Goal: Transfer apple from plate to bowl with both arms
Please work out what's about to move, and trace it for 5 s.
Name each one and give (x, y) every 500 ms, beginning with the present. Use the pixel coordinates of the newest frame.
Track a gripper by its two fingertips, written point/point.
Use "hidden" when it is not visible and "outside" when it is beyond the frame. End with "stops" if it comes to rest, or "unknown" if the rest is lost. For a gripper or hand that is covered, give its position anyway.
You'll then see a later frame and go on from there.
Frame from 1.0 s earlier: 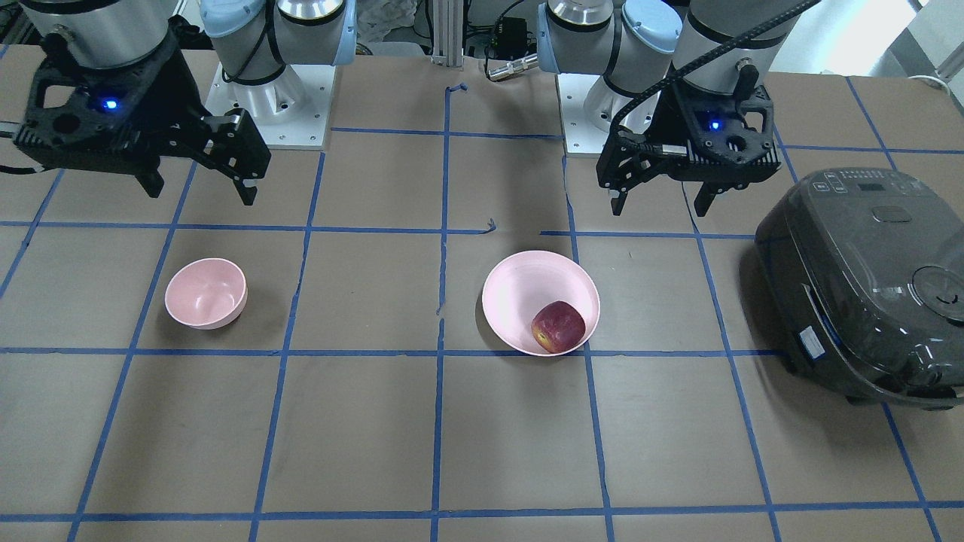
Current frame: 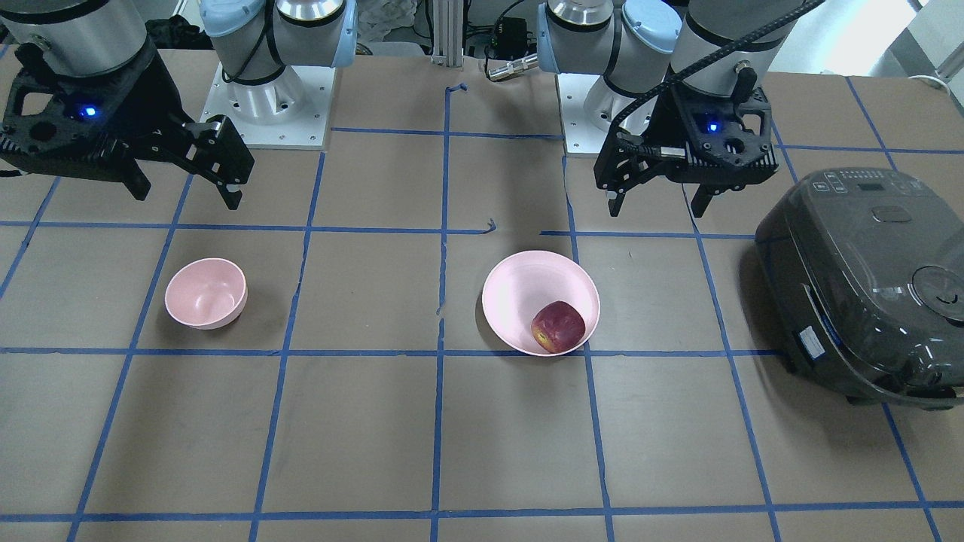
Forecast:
small pink bowl: (205, 294) (205, 294) (205, 294) (205, 294) (205, 294) (205, 294) (205, 294) (252, 299) (304, 306) (352, 311) (360, 310)
robot's left gripper: (690, 213)/(615, 212) (685, 206)/(610, 204) (687, 206)/(612, 204) (687, 210)/(613, 208) (688, 210)/(614, 208) (686, 211)/(612, 209) (665, 229)/(597, 230) (606, 271)/(553, 288) (580, 296)/(537, 321) (573, 311)/(534, 337) (569, 319)/(538, 336)
robot's right gripper: (234, 202)/(150, 193) (235, 202)/(151, 194) (235, 206)/(151, 199) (128, 238)/(42, 239) (100, 257)/(24, 258) (182, 302)/(124, 302) (191, 304)/(152, 304) (174, 306)/(170, 306) (216, 318)/(213, 318) (323, 309)/(320, 309) (338, 302)/(334, 301)

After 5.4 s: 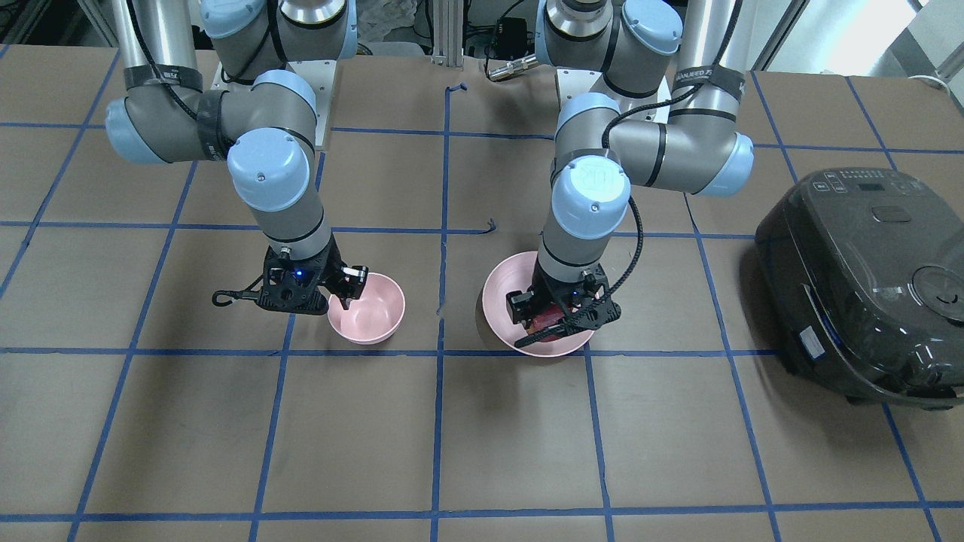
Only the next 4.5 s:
red apple: (553, 322) (495, 311) (444, 304) (409, 303) (373, 301) stops
robot's left gripper: (561, 311)/(525, 323) (516, 300)/(476, 303) (456, 299)/(414, 298) (393, 287)/(352, 288) (384, 295)/(344, 298) (404, 295)/(347, 300) (478, 310)/(420, 316) (605, 283)/(542, 287) (673, 209)/(602, 211) (682, 199)/(609, 200)
robot's right gripper: (344, 304)/(319, 302) (325, 259)/(258, 252) (301, 186)/(220, 176) (302, 197)/(222, 188) stops

